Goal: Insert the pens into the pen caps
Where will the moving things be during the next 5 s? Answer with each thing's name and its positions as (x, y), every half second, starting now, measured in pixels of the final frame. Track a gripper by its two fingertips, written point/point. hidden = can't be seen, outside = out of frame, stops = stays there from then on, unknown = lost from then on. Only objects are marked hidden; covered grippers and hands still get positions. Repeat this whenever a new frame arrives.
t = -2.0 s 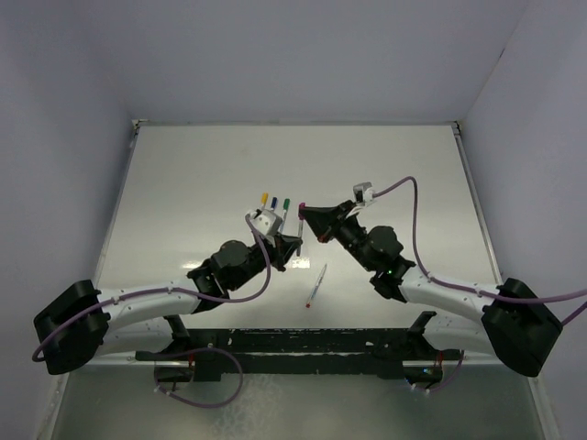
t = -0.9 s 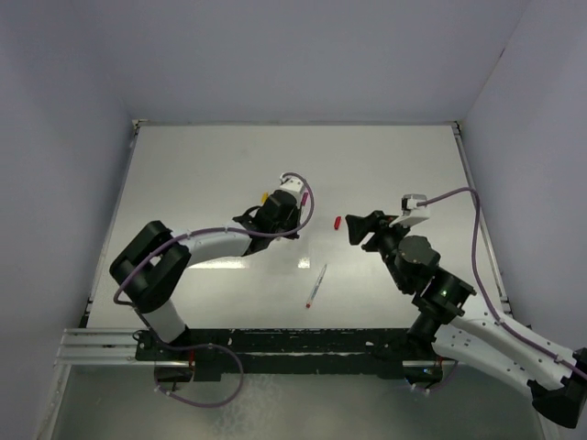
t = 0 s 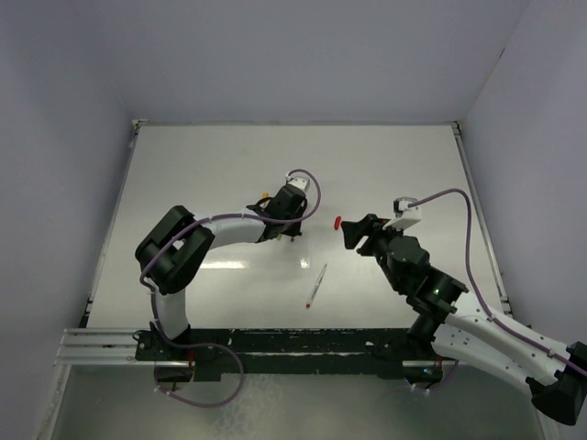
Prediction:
white pen with red end: (316, 285) (316, 285) (316, 285) (316, 285) (316, 285) (315, 284) (314, 283) hidden (312, 280) (305, 285) (295, 288)
robot's left gripper: (297, 227)/(298, 227) (294, 226)/(300, 227) (294, 216)/(303, 218) (303, 259)/(311, 264) (307, 277)/(316, 284) (309, 285)/(317, 293) (310, 287)/(317, 293) (309, 288)/(315, 292) (313, 287)/(317, 291) (315, 289)/(316, 289) (296, 295)/(296, 295)
robot's right gripper: (343, 222)/(363, 223) (341, 226)/(360, 226) (339, 226)/(359, 227) (351, 221)/(372, 225) (359, 218)/(381, 225) (359, 218)/(381, 226) (358, 219)/(379, 226) (358, 218)/(379, 225) (358, 218)/(379, 225) (361, 221)/(377, 227) (355, 214)/(370, 219)

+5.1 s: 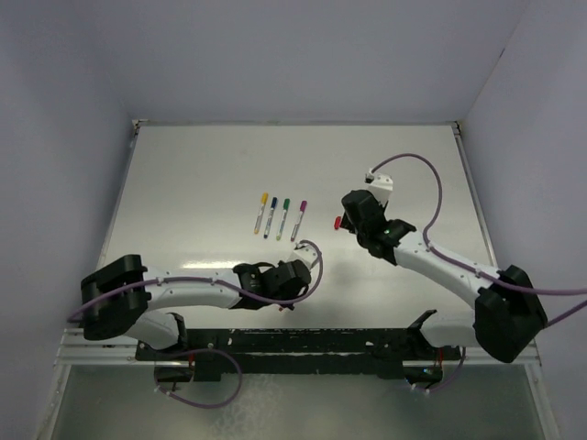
white pen with red end: (292, 289) (288, 278) (287, 276) (287, 276) (288, 275) (296, 270) (316, 254) (327, 247) stops
red pen cap: (338, 223) hidden (338, 223) (338, 223) (338, 224) (339, 215) (343, 208) stops
robot's left gripper: (294, 294)/(295, 294) (284, 283)/(285, 284) (285, 282)/(285, 282) (285, 282)/(285, 282) (284, 281)/(285, 281) (291, 277)/(291, 277) (314, 259)/(314, 259) (327, 251)/(327, 251) stops
robot's right gripper: (348, 215)/(363, 218) (336, 221)/(349, 222) (332, 216)/(344, 217) (334, 218)/(342, 219) (338, 219)/(338, 219) (338, 214)/(338, 214) (344, 202)/(344, 202) stops

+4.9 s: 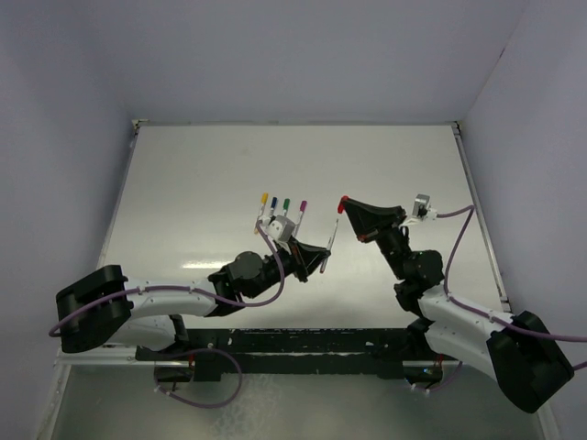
white pen with red end: (329, 246) (330, 246) (330, 247) (329, 247) (328, 246) (328, 246) (327, 246) (325, 244) (322, 240) (318, 240) (316, 234)
red pen cap: (342, 204) (341, 206) (339, 209) (341, 209) (341, 211) (341, 211) (339, 213) (333, 220) (330, 217) (326, 217) (324, 211)
robot's left gripper: (329, 250)/(329, 250) (330, 251)/(330, 251) (330, 251)/(330, 251) (329, 251)/(329, 252) (328, 251)/(328, 251) (328, 251)/(328, 251) (327, 250)/(328, 250) (326, 245)/(326, 245) (322, 242)/(322, 242) (318, 240)/(318, 240) (318, 232)/(318, 232)
robot's right gripper: (345, 199)/(345, 199) (344, 199)/(344, 199) (342, 203)/(342, 203) (344, 204)/(344, 203) (344, 205)/(344, 205) (343, 205)/(343, 205) (340, 207)/(340, 207) (333, 215)/(333, 215) (331, 215)/(331, 215) (327, 216)/(327, 216) (326, 211)/(326, 211)

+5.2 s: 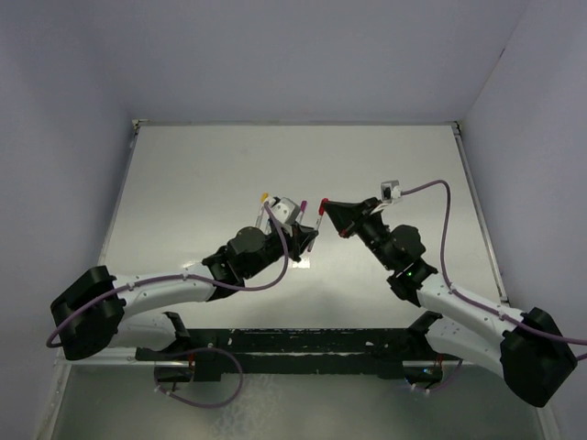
white pen with red end: (316, 228) (315, 229) (320, 250) (334, 256) (335, 256) (335, 255) (333, 253) (332, 250) hidden hidden (315, 223)
red pen cap: (323, 206) (322, 207) hidden hidden (345, 239) (345, 239) (343, 237) (341, 234) hidden hidden (322, 207)
robot's left gripper: (317, 227)/(317, 227) (315, 228)/(315, 229) (314, 229)/(314, 229) (318, 236)/(318, 236) (327, 243)/(331, 246) (334, 253)/(342, 260) (331, 248)/(336, 251) (327, 237)/(327, 238) (314, 220)/(316, 221) (310, 221)/(319, 225) (276, 201)/(296, 207)
robot's right gripper: (322, 207)/(322, 207) (321, 207)/(322, 207) (322, 226)/(342, 225) (345, 231)/(367, 235) (353, 237)/(375, 244) (368, 226)/(389, 235) (367, 226)/(388, 234) (367, 225)/(388, 233) (367, 226)/(388, 234) (368, 226)/(390, 235) (383, 227)/(405, 238)

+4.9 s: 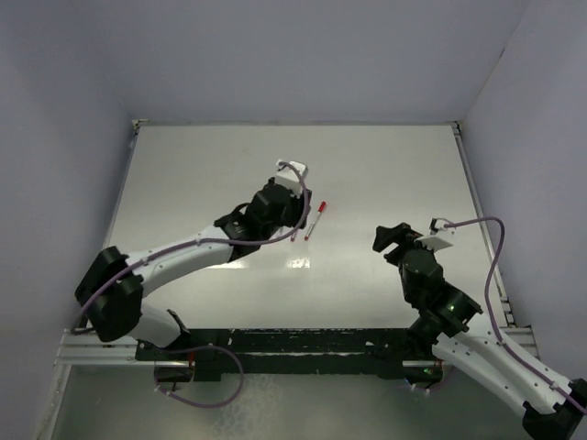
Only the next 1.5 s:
robot's left gripper: (291, 200)/(309, 207) (224, 220)/(256, 222) (207, 242)/(240, 242) (204, 245)/(236, 244)
robot's right gripper: (380, 227)/(402, 237) (403, 227)/(425, 242) (420, 235)/(441, 251) (418, 239)/(440, 255)

